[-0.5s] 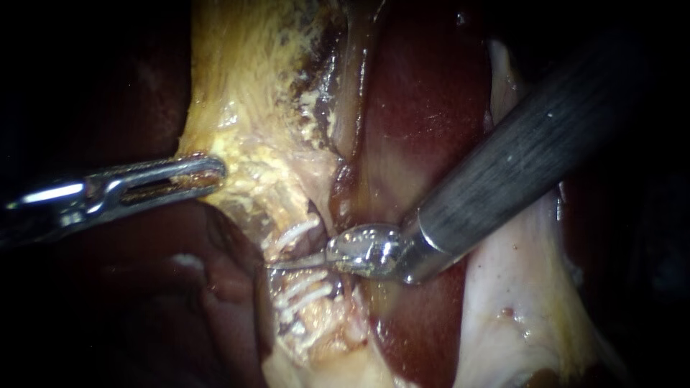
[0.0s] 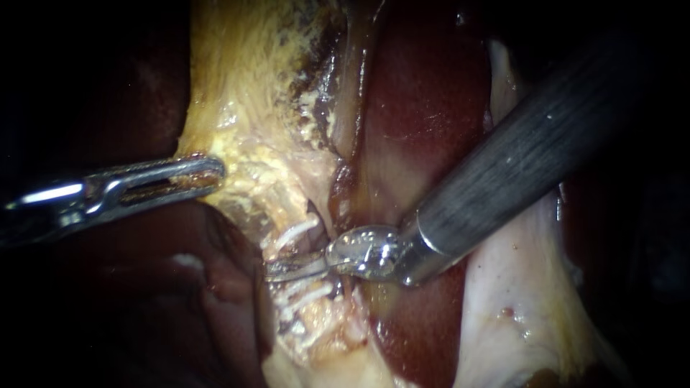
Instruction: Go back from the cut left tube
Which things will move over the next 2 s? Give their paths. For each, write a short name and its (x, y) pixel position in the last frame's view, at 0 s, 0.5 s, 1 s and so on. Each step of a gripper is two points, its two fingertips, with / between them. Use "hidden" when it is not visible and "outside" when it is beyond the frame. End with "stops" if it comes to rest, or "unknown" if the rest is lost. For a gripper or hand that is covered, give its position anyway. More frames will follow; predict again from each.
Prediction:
yellow gallbladder with clipped duct: (266, 121) (266, 120) (271, 117) (276, 114) (280, 112)
left gripper: (221, 163)/(222, 180) (220, 163)/(221, 180) (227, 159)/(228, 176) (234, 155)/(235, 172) (239, 152)/(240, 169)
right gripper: (266, 264)/(266, 280) (273, 260)/(274, 296) (312, 239)/(316, 283) (351, 218)/(359, 270) (383, 202)/(392, 260)

